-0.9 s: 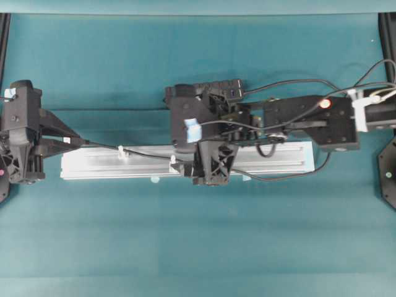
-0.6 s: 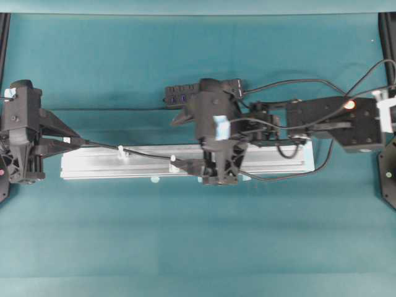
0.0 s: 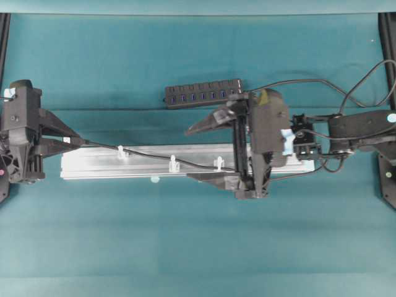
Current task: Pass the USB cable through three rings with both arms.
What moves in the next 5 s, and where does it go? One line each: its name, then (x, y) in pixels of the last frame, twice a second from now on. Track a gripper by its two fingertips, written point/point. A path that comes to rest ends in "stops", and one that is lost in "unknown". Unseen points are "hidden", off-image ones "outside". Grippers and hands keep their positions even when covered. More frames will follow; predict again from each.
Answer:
robot's right gripper: (191, 179)/(188, 130) (194, 180)/(191, 129) (194, 181)/(190, 130) (195, 180)/(192, 127) (197, 180)/(193, 127) stops

